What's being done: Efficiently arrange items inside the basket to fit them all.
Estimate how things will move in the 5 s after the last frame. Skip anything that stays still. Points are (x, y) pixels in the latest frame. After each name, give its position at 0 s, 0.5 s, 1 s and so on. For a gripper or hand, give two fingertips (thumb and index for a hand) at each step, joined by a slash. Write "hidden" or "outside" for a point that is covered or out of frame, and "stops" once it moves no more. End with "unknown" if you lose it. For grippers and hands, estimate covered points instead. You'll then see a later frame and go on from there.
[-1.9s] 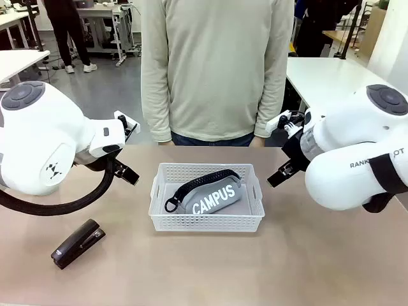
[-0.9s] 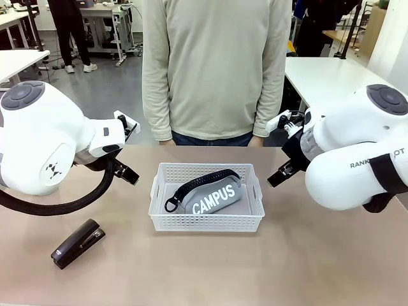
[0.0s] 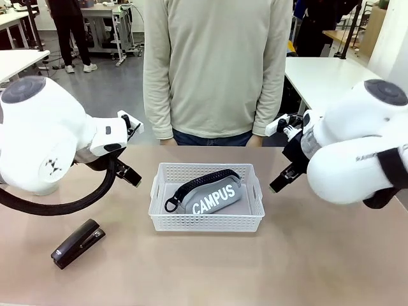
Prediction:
gray CAMPUS zipper pouch: (207, 194) (207, 194) (206, 194) (220, 187) (235, 187) (237, 193) stops
hand on the left: (177, 155)/(173, 164) (190, 135)/(190, 148) (197, 148)/(188, 161) (218, 172)/(202, 182) (242, 171)/(235, 186) (244, 182)/(233, 201) outside outside outside outside outside
hand on the right: (246, 151)/(249, 160) (240, 134)/(240, 145) (229, 141)/(228, 154) (222, 159)/(225, 171) (227, 158)/(236, 171) (229, 163)/(239, 177) (229, 157)/(236, 169) (229, 152)/(234, 162) (232, 150)/(236, 160) (238, 152)/(241, 162) (244, 153)/(247, 162)
robot's left gripper: (137, 184)/(116, 169) (94, 147)/(69, 145) outside outside outside stops
robot's right gripper: (293, 174)/(272, 189) (347, 148)/(333, 143) outside outside outside outside outside (373, 165)/(345, 160) (386, 162)/(354, 162) (377, 169)/(343, 169) (359, 167)/(330, 167)

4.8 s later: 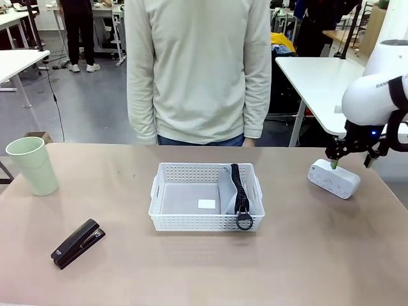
white power strip: (333, 178) (333, 178) (333, 178) (333, 178) (333, 178) (333, 178) (332, 180) (340, 174) (350, 167) (359, 160) (332, 153)
hand on the left: outside outside (176, 155)/(171, 164) (163, 158)/(159, 167) outside outside (175, 159)/(170, 168) (176, 158)/(171, 167) (177, 158)/(173, 167) stops
hand on the right: (241, 154)/(244, 163) (249, 153)/(252, 162) (252, 152)/(256, 161) (241, 152)/(244, 161) (243, 152)/(246, 161) (246, 153)/(249, 162) (249, 153)/(252, 162) stops
robot's right gripper: (365, 167)/(334, 167) (355, 165)/(330, 168) (344, 157)/(329, 169) (343, 164)/(329, 176) (337, 178)/(324, 190) (333, 180)/(325, 188) (332, 180)/(326, 186) (333, 180)/(326, 186) (362, 168)/(348, 166) (360, 165)/(344, 157) (341, 156)/(325, 150)

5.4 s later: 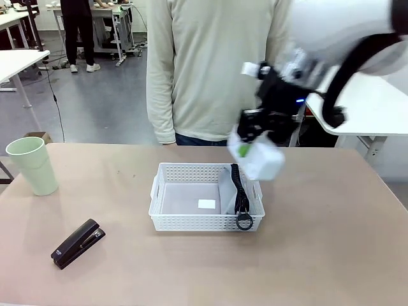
white power strip: (256, 153) (196, 164) (190, 183) (187, 195) (189, 196) stops
hand on the left: (178, 157)/(173, 166) (177, 157)/(173, 166) outside outside outside outside outside outside outside outside (170, 149)/(166, 157)
robot's right gripper: (263, 156)/(246, 154) (199, 164)/(184, 165) (186, 184)/(173, 190) (191, 195)/(181, 202) (192, 196)/(182, 203) (196, 193)/(182, 204) (198, 192)/(181, 205) (200, 190)/(180, 205) (208, 166)/(186, 178) (274, 148)/(249, 146) (326, 158)/(312, 139)

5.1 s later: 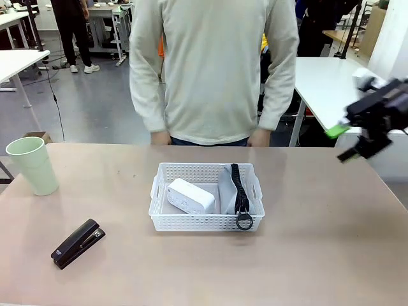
white power strip: (191, 198) (193, 198) (205, 197) (215, 197) stops
hand on the left: (170, 149)/(166, 157) (178, 162)/(172, 178) (193, 173)/(190, 193) (194, 155)/(196, 171) (179, 126)/(180, 135) outside outside outside outside (163, 159)/(159, 168) (175, 159)/(170, 168)
hand on the right: (248, 145)/(251, 154) (207, 161)/(213, 179) (193, 171)/(202, 195) (204, 153)/(207, 173) (218, 137)/(217, 148) (229, 152)/(233, 161) (229, 151)/(233, 160) (229, 150)/(233, 159) (229, 151)/(233, 160) (237, 152)/(240, 161) (246, 153)/(249, 162)
robot's left gripper: outside outside outside outside outside outside outside outside (30, 139)/(7, 153) (49, 167)/(26, 171) (56, 177)/(34, 182)
robot's right gripper: (339, 161)/(328, 137) (407, 182)/outside outside stops

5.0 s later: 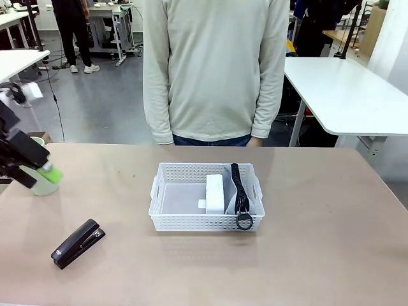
robot's left gripper: (56, 177)/(34, 182) (76, 207)/(43, 205) (94, 221)/(58, 218) (101, 219)/(67, 216) (100, 221)/(69, 216) (88, 219)/(71, 205) (88, 220)/(70, 206) (87, 232)/(70, 217) (87, 245)/(72, 229) (81, 248)/(77, 243) (79, 244)/(79, 244)

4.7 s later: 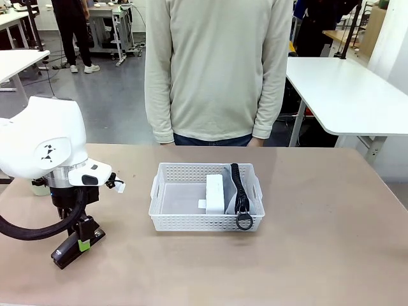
black stapler: (78, 244) (75, 240) (79, 228) (74, 197) (73, 178) (100, 168) (154, 162) (180, 173) (180, 187) (183, 197) (182, 201)
robot's left gripper: (81, 246)/(77, 241) (82, 246)/(77, 240) (86, 232)/(80, 227) (82, 177)/(73, 178) (83, 175)/(74, 177) (98, 164)/(89, 165) (180, 167)/(172, 163) (182, 173)/(176, 167) (188, 193)/(182, 188) (189, 201)/(183, 195) (193, 208)/(177, 192)

